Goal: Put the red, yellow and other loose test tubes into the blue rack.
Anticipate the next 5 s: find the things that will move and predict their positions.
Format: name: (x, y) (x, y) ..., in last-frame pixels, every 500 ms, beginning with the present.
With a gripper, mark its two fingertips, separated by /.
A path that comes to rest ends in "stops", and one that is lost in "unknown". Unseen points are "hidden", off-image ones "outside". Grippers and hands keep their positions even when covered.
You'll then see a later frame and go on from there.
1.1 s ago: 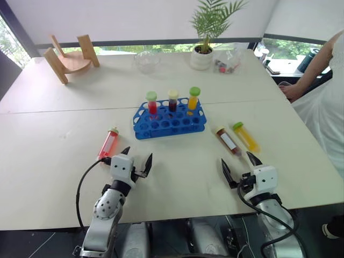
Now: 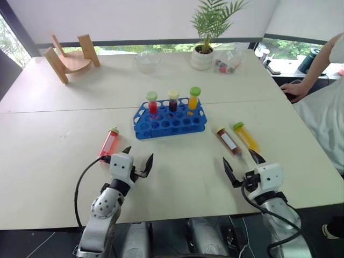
yellow test tube with green cap: (246, 137) (247, 137) (248, 133) (248, 128) (216, 104) (196, 101) (196, 105) (196, 110) (194, 113) stops
brown test tube with cream cap: (229, 141) (230, 142) (230, 141) (230, 140) (230, 140) (230, 140) (230, 140) (230, 140) (227, 140) (225, 141) (207, 138)
left gripper: (131, 146)/(153, 153) (137, 129)/(150, 152) (136, 127)/(144, 153) (134, 126)/(141, 153) (136, 121)/(145, 147) (139, 120)/(150, 145) (140, 120)/(151, 145) (140, 119)/(151, 144) (143, 119)/(154, 144) (145, 120)/(157, 144) (139, 120)/(152, 144)
right gripper: (223, 156)/(248, 149) (234, 123)/(257, 108) (237, 123)/(252, 113) (236, 127)/(243, 121) (207, 99)/(217, 95) (189, 94)/(202, 91) (194, 107)/(208, 98) (200, 120)/(213, 106) (214, 126)/(230, 111) (211, 144)/(222, 132) (196, 138)/(204, 129)

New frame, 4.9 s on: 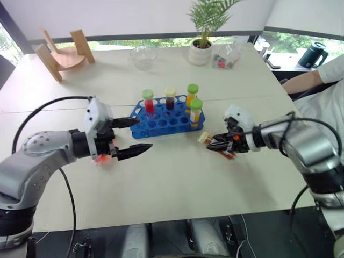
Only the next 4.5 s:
brown test tube with cream cap: (217, 146) (168, 109) (169, 108) (170, 108) (172, 113) (174, 116) (176, 116) (178, 116) stops
red test tube with green cap: (105, 145) (104, 145) (102, 146) (102, 146) (103, 145) (104, 144) (106, 143) (117, 135) (136, 123) (155, 111)
left gripper: (140, 121)/(153, 145) (133, 118)/(145, 141) (133, 119)/(145, 142) (133, 121)/(146, 144) (124, 118)/(139, 138) (112, 118)/(128, 133) (111, 138)/(117, 143) (119, 133)/(123, 136) (135, 121)/(143, 124) (151, 108)/(162, 112)
right gripper: (206, 147)/(212, 137) (159, 103)/(172, 98) (162, 99)/(175, 97) (163, 98)/(176, 97) (167, 116)/(183, 109) (175, 138)/(190, 121) (186, 148)/(191, 119) (189, 149)/(193, 117) (189, 146)/(196, 115) (189, 143)/(198, 113)

